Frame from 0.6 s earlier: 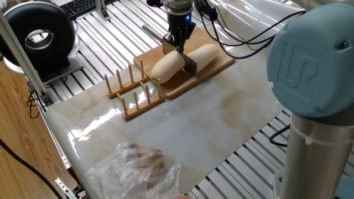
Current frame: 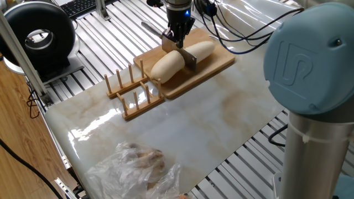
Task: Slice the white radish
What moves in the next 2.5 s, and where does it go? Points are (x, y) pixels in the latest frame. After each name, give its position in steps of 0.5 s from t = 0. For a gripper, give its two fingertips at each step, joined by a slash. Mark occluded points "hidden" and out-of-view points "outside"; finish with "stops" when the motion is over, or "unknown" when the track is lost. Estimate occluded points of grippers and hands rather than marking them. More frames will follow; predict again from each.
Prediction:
steel cleaver: (174, 50) (170, 40) (165, 33) (153, 30) (143, 33) (139, 36)
gripper: (181, 47)/(181, 47) (178, 39)/(178, 39) (173, 30)/(173, 30) (162, 24)/(162, 24) (149, 25)/(149, 25) (143, 29)/(143, 29)

